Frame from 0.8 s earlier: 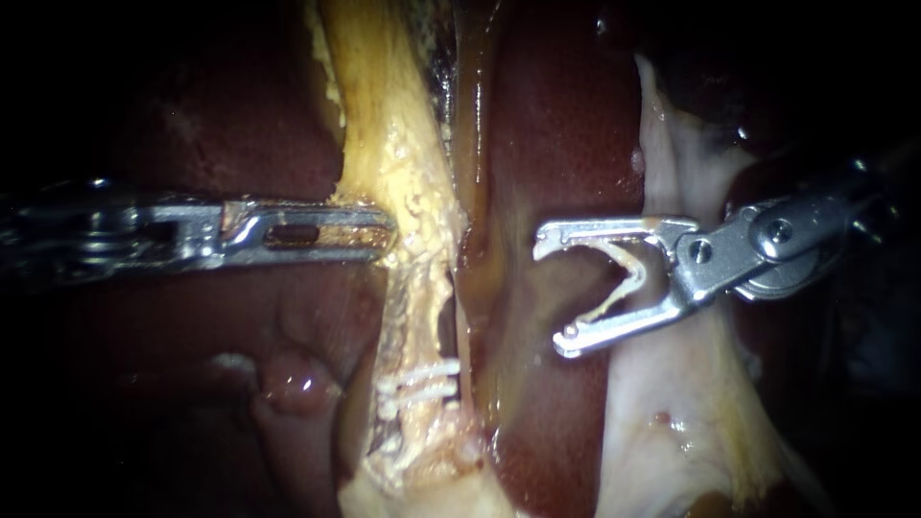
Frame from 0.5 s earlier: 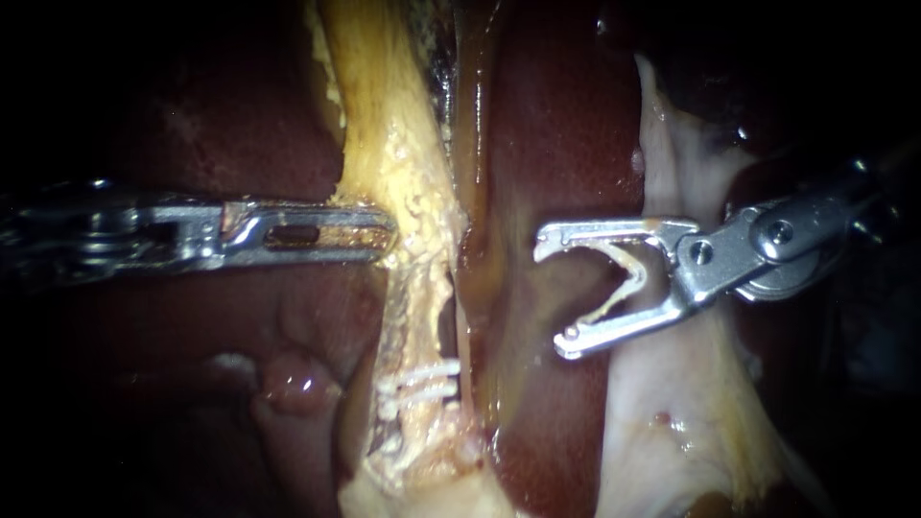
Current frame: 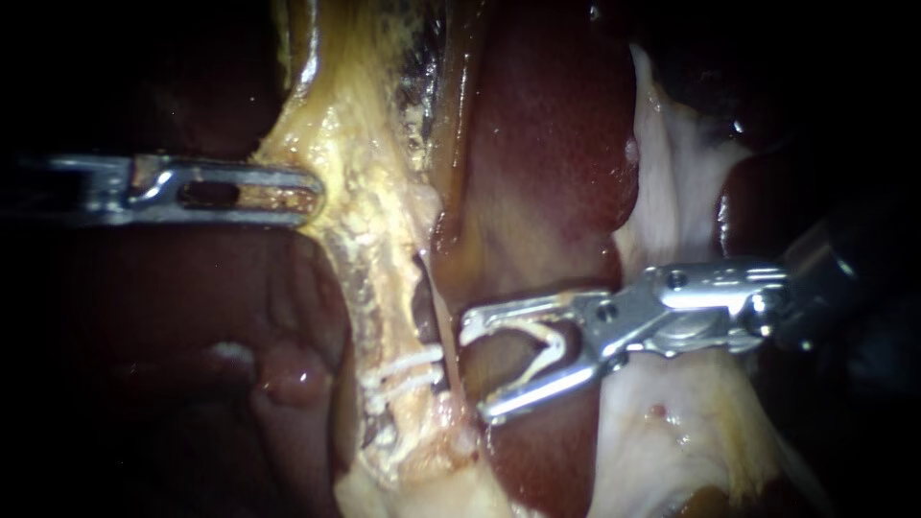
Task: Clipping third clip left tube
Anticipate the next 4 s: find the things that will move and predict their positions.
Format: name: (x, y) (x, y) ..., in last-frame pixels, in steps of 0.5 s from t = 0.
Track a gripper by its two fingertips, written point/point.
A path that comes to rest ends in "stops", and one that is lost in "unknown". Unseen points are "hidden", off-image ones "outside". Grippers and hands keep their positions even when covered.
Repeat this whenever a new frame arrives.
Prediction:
white plastic surgical clip: (518, 354) (479, 344) (440, 335) (401, 325) (408, 329) (389, 345) (362, 361) (356, 330) (352, 288)
yellowish tissue tube: (386, 309) (374, 311) (362, 312) (350, 314) (352, 314) (351, 317) (351, 321) (357, 319) (360, 314)
left gripper: (325, 193)/(319, 206) (305, 189)/(299, 202) (285, 186)/(278, 199) (265, 183)/(258, 196) (252, 177)/(246, 190) (251, 175)/(244, 188) (255, 177)/(248, 189) stops
right gripper: (462, 319)/(481, 413) (425, 315)/(441, 400) (387, 311)/(402, 388) (350, 307)/(363, 376) (357, 313)/(377, 384) (342, 326)/(361, 397) (313, 346)/(336, 409) (305, 324)/(328, 369) (300, 292)/(313, 314)

